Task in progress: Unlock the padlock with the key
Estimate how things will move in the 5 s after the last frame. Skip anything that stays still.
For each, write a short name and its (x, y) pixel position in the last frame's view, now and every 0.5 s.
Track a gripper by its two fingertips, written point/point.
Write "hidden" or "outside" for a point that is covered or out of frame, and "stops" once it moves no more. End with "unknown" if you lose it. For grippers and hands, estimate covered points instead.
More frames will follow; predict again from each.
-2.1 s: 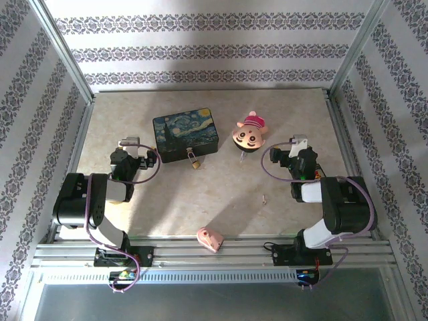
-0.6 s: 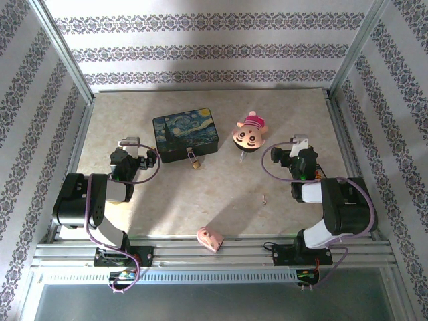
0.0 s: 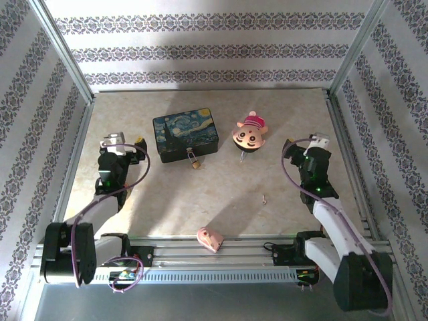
robot's left gripper: (115, 141)/(139, 138) (147, 147)/(169, 149) (164, 152)/(185, 155) (169, 154)/(190, 155) stops
robot's right gripper: (292, 141)/(316, 148) (274, 178)/(294, 184) (263, 197)/(278, 202) (262, 199)/(269, 202) (262, 200)/(266, 202) (261, 199)/(263, 200) (260, 200)/(263, 201) (258, 199)/(264, 201) (256, 200)/(263, 202) stops

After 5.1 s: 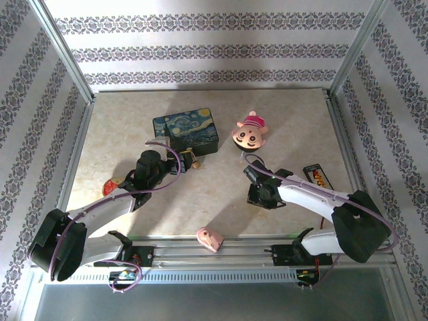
robot's left gripper: (168, 151)/(189, 153) (169, 151)/(190, 152) (169, 152)/(190, 153) (169, 152)/(190, 153) (170, 152)/(190, 154) (171, 151)/(192, 152) (171, 151)/(192, 152) (171, 151)/(192, 152) (170, 150)/(191, 152) (170, 146)/(191, 149) (179, 142)/(197, 153)
robot's right gripper: (253, 201)/(261, 203) (253, 204)/(260, 206) (255, 203)/(261, 205) (254, 200)/(260, 202) (249, 185)/(255, 187) (252, 194)/(258, 196) (251, 197)/(257, 197) (250, 199)/(256, 199) (255, 198)/(255, 198) (247, 181)/(247, 181) (231, 159)/(231, 159)

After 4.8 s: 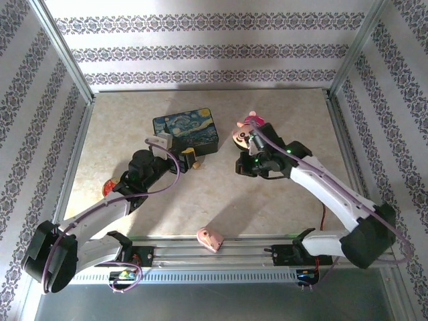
small silver key: hidden (223, 142) (222, 143) (221, 141) (220, 139) (220, 137) (219, 136) (218, 136) (212, 137) (204, 151) (203, 158)
robot's left gripper: (172, 143)/(193, 150) (192, 142)/(205, 160) (211, 134)/(213, 147) (217, 130)/(213, 140) (217, 130)/(214, 137) (216, 132)/(215, 134) (216, 131)/(215, 134) (215, 132)/(215, 132) (209, 132)/(209, 132) (201, 150)/(201, 150) (201, 154)/(201, 154)
robot's right gripper: (237, 170)/(237, 170) (225, 145)/(225, 145) (225, 145)/(225, 145) (224, 143)/(224, 143) (222, 140)/(222, 140) (223, 139)/(223, 139) (224, 137)/(224, 137) (224, 137)/(224, 137) (227, 148)/(230, 148) (212, 150)/(215, 148) (206, 157)/(208, 153)

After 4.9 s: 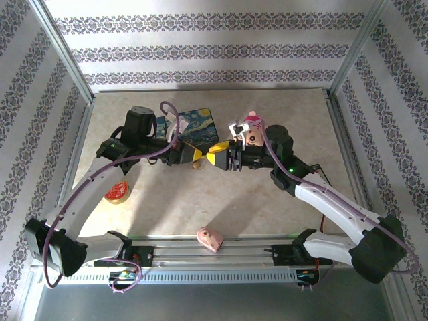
small silver key: (203, 158) (203, 156) (203, 155) (202, 154) (202, 153) (207, 147) (214, 143) (221, 153) (226, 163) stops
robot's left gripper: (201, 155)/(201, 155) (202, 154)/(202, 154) (201, 150)/(201, 150) (201, 150)/(201, 150) (202, 150)/(202, 150) (196, 142)/(198, 144) (177, 132)/(190, 133) (167, 152)/(190, 149) (172, 159)/(194, 154) (181, 160)/(201, 156) (181, 162)/(198, 158)
robot's right gripper: (207, 155)/(210, 151) (204, 159)/(205, 155) (202, 159)/(203, 156) (202, 158)/(203, 156) (203, 155)/(203, 155) (207, 150)/(207, 150) (215, 142)/(215, 142) (223, 156)/(223, 156) (228, 166)/(228, 166) stops

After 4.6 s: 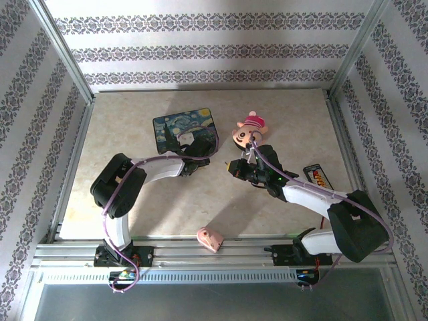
small silver key: (227, 165) (227, 165) (227, 165) (227, 165) (227, 165) (227, 165) (227, 165) (226, 165) (224, 167) (221, 170) (218, 173)
robot's left gripper: (181, 160)/(201, 156) (182, 161)/(197, 158) (188, 163)/(198, 161) (189, 162)/(201, 160) (189, 162)/(197, 161) (189, 162)/(196, 161) (188, 162)/(195, 161) (188, 162)/(195, 161) (189, 162)/(195, 161) (199, 164)/(205, 162) (206, 164)/(211, 162)
robot's right gripper: (228, 167)/(228, 167) (228, 167)/(228, 167) (228, 167)/(228, 167) (228, 166)/(228, 166) (228, 167)/(228, 167) (228, 167)/(228, 167) (227, 167)/(227, 167) (227, 167)/(227, 167) (227, 167)/(227, 167) (218, 174)/(218, 174) (219, 174)/(219, 174)

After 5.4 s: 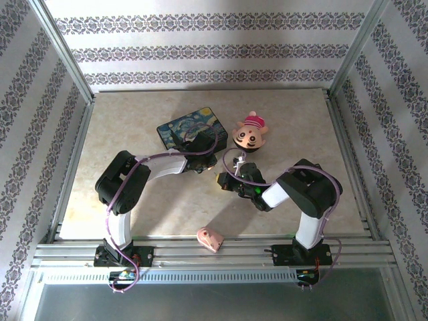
robot's right gripper: (218, 177)/(218, 177) (216, 175)/(216, 175) (215, 173)/(215, 173) (215, 171)/(215, 171) (215, 171)/(215, 171) (216, 170)/(216, 170) (216, 170)/(216, 170) (215, 170)/(215, 170) (215, 169)/(215, 169) (217, 168)/(217, 168) (219, 167)/(219, 167)

